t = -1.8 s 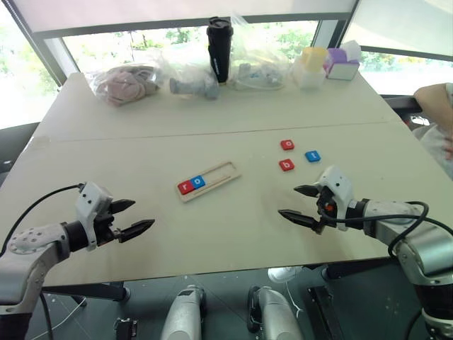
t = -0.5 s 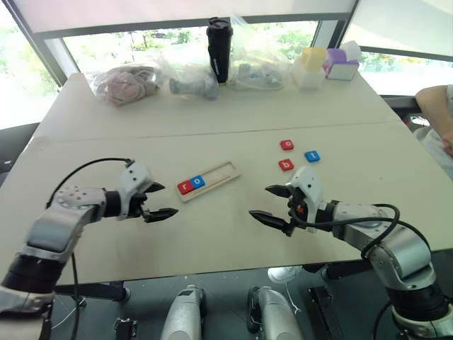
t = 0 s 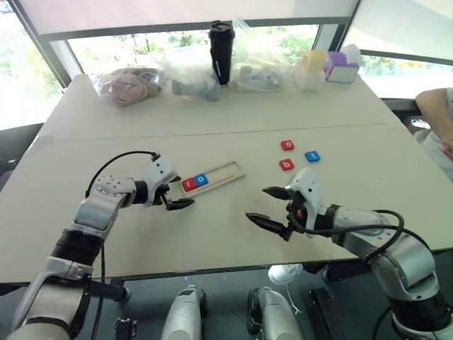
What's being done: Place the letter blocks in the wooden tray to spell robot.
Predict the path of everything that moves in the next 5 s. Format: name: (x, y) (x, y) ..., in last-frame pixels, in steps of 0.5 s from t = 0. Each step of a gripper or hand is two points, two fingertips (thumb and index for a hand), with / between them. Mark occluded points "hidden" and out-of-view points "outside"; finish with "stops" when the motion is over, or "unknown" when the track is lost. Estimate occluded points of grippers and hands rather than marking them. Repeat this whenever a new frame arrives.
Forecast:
wooden tray: (212, 180) (217, 179) (224, 201) (225, 203) (225, 204) (225, 205) (225, 204) (222, 204) stops
red letter r block: (189, 184) (194, 185) (198, 202) (198, 201) (199, 199) (199, 198) (200, 197) (197, 198) stops
blue letter o block: (201, 180) (206, 181) (212, 200) (212, 200) (212, 200) (213, 200) (212, 199) (210, 200) stops
red letter b block: (287, 164) (290, 165) (290, 165) (289, 165) (289, 165) (289, 165) (289, 165) (286, 164) (283, 162) (290, 174) (295, 192)
left gripper: (181, 178)/(195, 200) (190, 178)/(200, 198) (197, 193)/(200, 217) (195, 186)/(196, 213) (192, 180)/(192, 208) (184, 174)/(185, 203) (166, 171)/(177, 198) (167, 171)/(185, 196) (169, 173)/(186, 198) (173, 177)/(189, 202) (177, 179)/(191, 204)
right gripper: (262, 190)/(246, 214) (262, 190)/(245, 215) (294, 196)/(276, 219) (294, 191)/(276, 212) (295, 185)/(277, 205) (299, 176)/(279, 194) (303, 157)/(280, 172) (289, 150)/(271, 165) (287, 150)/(276, 165) (294, 164)/(284, 177) (296, 180)/(287, 193)

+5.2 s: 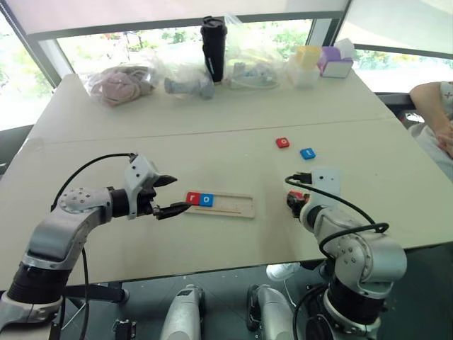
red letter b block: (295, 197) (297, 200) (281, 195) (263, 190) (245, 186) (225, 196) (220, 200) (219, 200) stops
left gripper: (178, 179)/(192, 204) (177, 180)/(190, 205) (173, 181)/(187, 206) (172, 182)/(186, 208) (171, 183)/(184, 209) (171, 185)/(185, 211) (171, 186)/(187, 211) (172, 186)/(188, 210) (174, 180)/(190, 205) (177, 174)/(193, 198) (175, 175)/(191, 200)
right gripper: (296, 184)/(287, 198) (314, 166)/(292, 182) (294, 184)/(283, 203) (270, 181)/(261, 197) (245, 178)/(239, 191) (224, 187)/(219, 201) (218, 192)/(213, 206) (217, 191)/(214, 205) (253, 158)/(241, 170) (299, 116)/(275, 127) (289, 122)/(272, 134)

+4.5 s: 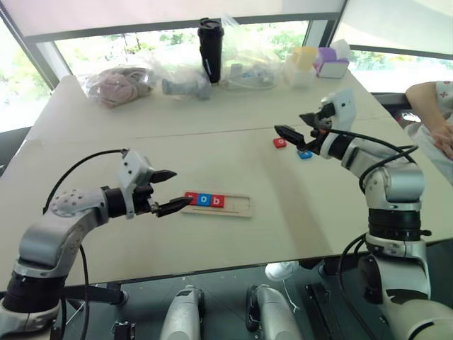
red letter o block: (280, 142) (277, 142) (274, 141) (271, 141) (299, 172) (290, 198) (284, 198) (281, 199) stops
right gripper: (299, 116)/(275, 127) (289, 122)/(272, 134) (279, 128)/(269, 141) (272, 133)/(266, 146) (306, 165)/(293, 176) (294, 188)/(282, 202) (295, 188)/(285, 210) (291, 185)/(284, 209) (282, 191)/(280, 203) (282, 188)/(280, 198) (285, 188)/(280, 208)

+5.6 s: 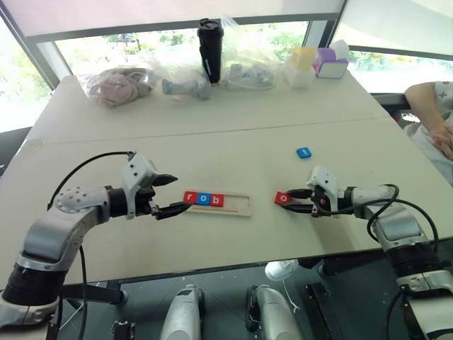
red letter o block: (282, 198) (254, 191) (232, 200) (230, 200) (227, 200) stops
blue letter t block: (304, 152) (302, 152) (303, 152) hidden (297, 151) (297, 151) (298, 151) (297, 151) (296, 150) (296, 160) (289, 185)
left gripper: (178, 178)/(193, 204) (176, 180)/(192, 205) (176, 181)/(191, 206) (176, 181)/(192, 206) (175, 181)/(191, 205) (175, 182)/(191, 206) (175, 184)/(191, 208) (177, 181)/(190, 208) (181, 176)/(191, 207) (182, 180)/(192, 211) (183, 185)/(192, 216)
right gripper: (286, 192)/(280, 205) (257, 183)/(253, 198) (233, 188)/(230, 209) (237, 159)/(230, 186) (254, 152)/(241, 176) (252, 164)/(238, 187) (251, 158)/(237, 181) (278, 146)/(262, 165) (306, 140)/(292, 151) (296, 149)/(286, 161) (289, 170)/(274, 181)
human hand: (451, 126)/(452, 144) (450, 125)/(452, 144) (450, 125)/(452, 144) (451, 126)/(452, 144) (448, 123)/(451, 142) (446, 122)/(451, 140) stops

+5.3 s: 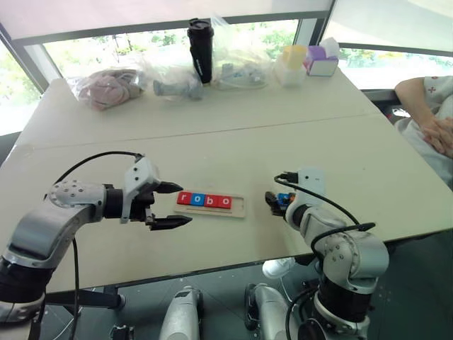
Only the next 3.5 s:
blue letter t block: (285, 199) (286, 201) (287, 201) (271, 200) (246, 202) (241, 203) stops
right gripper: (285, 182)/(266, 193) (299, 193)/(287, 217) (293, 192)/(287, 211) (277, 193)/(272, 208) (250, 195)/(247, 209) (245, 195)/(243, 210) (244, 188)/(243, 209) (254, 179)/(248, 200)

